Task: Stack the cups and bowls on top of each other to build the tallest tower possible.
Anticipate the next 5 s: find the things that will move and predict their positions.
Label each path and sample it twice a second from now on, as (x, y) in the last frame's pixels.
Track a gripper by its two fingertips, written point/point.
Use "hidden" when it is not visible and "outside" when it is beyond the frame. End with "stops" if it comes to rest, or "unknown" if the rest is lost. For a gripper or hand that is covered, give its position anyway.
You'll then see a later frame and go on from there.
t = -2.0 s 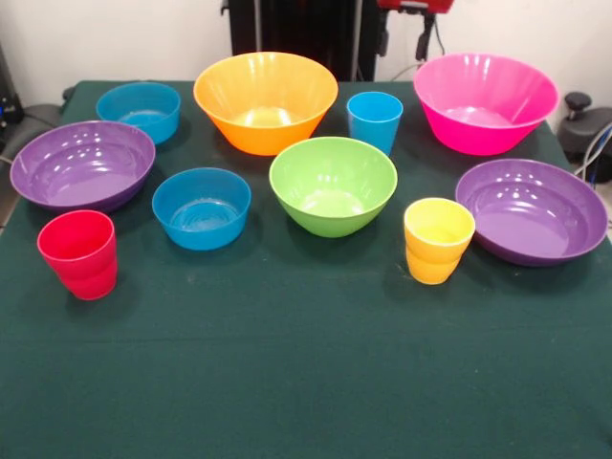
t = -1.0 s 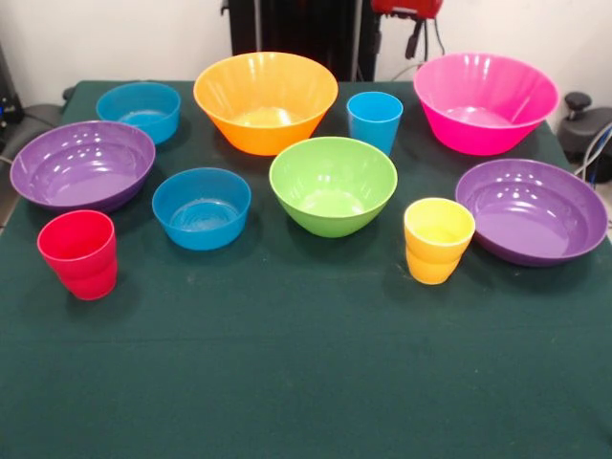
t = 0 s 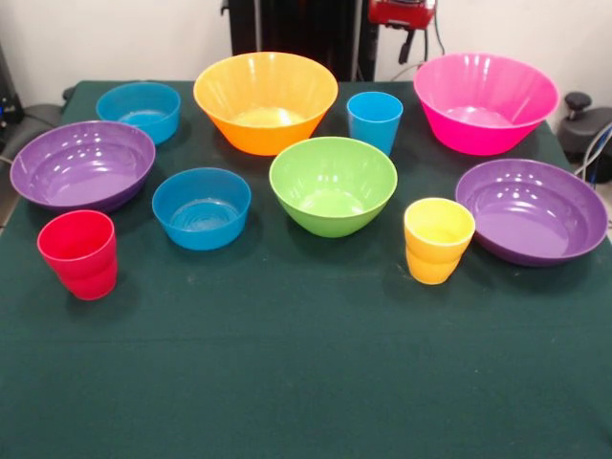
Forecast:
robot gripper: (368, 58)/(402, 63) (366, 58)/(400, 63) (366, 64)/(400, 69) (365, 75)/(400, 80) (365, 77)/(400, 83) (365, 77)/(400, 83) (365, 77)/(400, 83) (365, 76)/(399, 81) (367, 69)/(402, 75) (369, 67)/(404, 73) (369, 75)/(405, 81)

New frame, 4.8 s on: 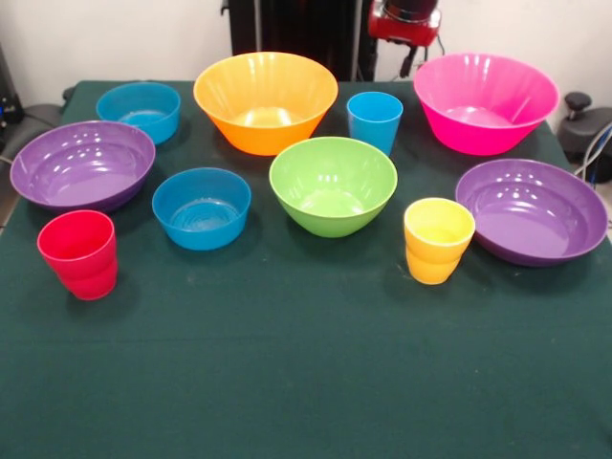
robot gripper: (368, 71)/(404, 77) (371, 82)/(406, 89) (371, 81)/(406, 88) (369, 69)/(404, 76) (369, 69)/(405, 77) (371, 86)/(407, 95) (373, 94)/(410, 102) (372, 94)/(409, 102) (370, 85)/(409, 94) (370, 74)/(410, 84) (377, 64)/(417, 74)

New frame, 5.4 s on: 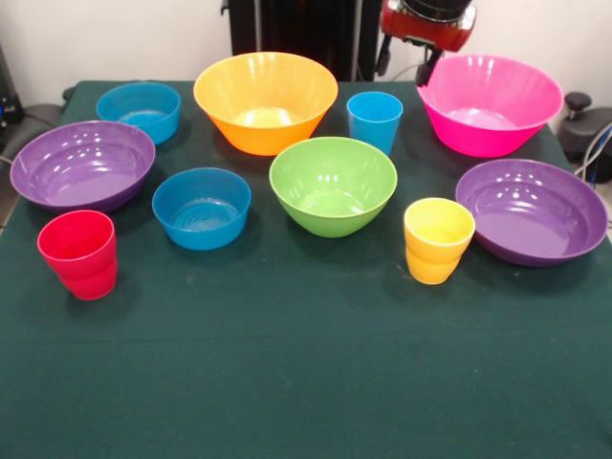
blue cup: (375, 125) (375, 125) (375, 125) (375, 125) (376, 127) (368, 132) (362, 127) (365, 88) (365, 72) (362, 71) (357, 72)
green bowl: (333, 186) (333, 186) (333, 186) (333, 186) (333, 186) (322, 202) (315, 212) stops
robot gripper: (380, 75)/(421, 85) (380, 87)/(422, 98) (376, 101)/(418, 111) (373, 117)/(415, 128) (373, 135)/(408, 146) (376, 146)/(396, 153) (376, 140)/(390, 145) (378, 104)/(391, 109) (379, 90)/(393, 95) (376, 88)/(391, 94) (372, 87)/(388, 94)

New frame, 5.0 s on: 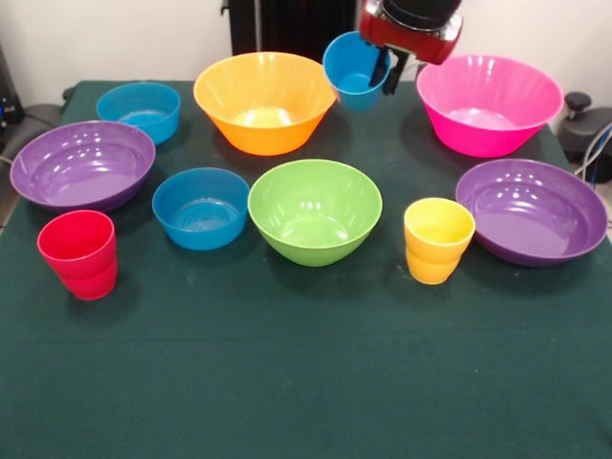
blue cup: (357, 72) (332, 86) (304, 136) (273, 179) (254, 207) (248, 229) (249, 238) (245, 247) (238, 269) (243, 289) (247, 296)
robot gripper: (372, 87)/(388, 94) (349, 102)/(365, 110) (322, 151)/(341, 159) (295, 194)/(315, 203) (278, 220)/(298, 229) (271, 238)/(291, 247) (269, 246)/(288, 255) (265, 257)/(282, 265) (257, 281)/(274, 288) (262, 303)/(279, 310) (266, 311)/(283, 317)

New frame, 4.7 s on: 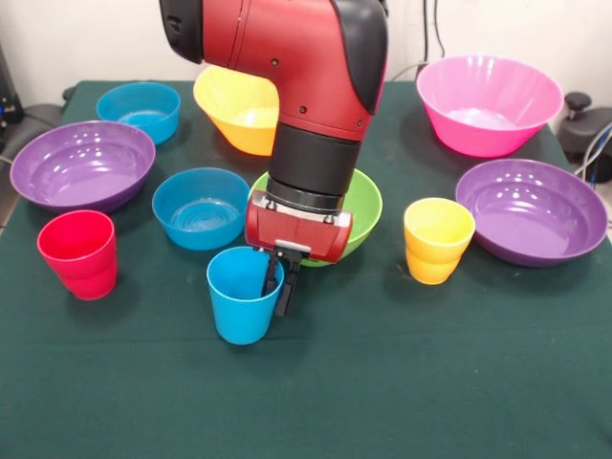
blue cup: (245, 295) (249, 297) (249, 297) (256, 297) (274, 292) (274, 290) (274, 285) (275, 280) (278, 280) (275, 292) (264, 304)
robot gripper: (264, 309)/(281, 316) (268, 312)/(285, 318) (268, 312)/(285, 318) (267, 313)/(297, 322) (273, 315)/(321, 327) (272, 313)/(321, 327) (271, 307)/(319, 320) (273, 299)/(320, 311) (278, 298)/(326, 310) (277, 314)/(329, 327) (263, 328)/(319, 342)

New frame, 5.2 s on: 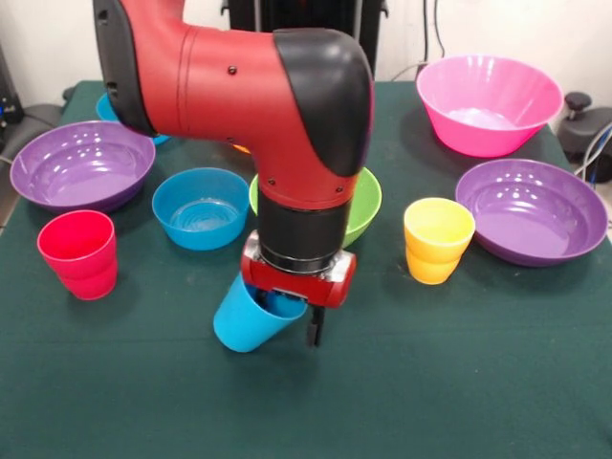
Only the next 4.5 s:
blue cup: (259, 308) (248, 304) (245, 303) (240, 295) stops
robot gripper: (257, 331)/(314, 345) (245, 328)/(300, 343) (244, 329)/(299, 345) (258, 303)/(311, 319) (251, 283)/(304, 298) (248, 279)/(302, 295) (255, 233)/(310, 248) (263, 153)/(320, 166) (244, 105)/(299, 119) (195, 105)/(246, 120)

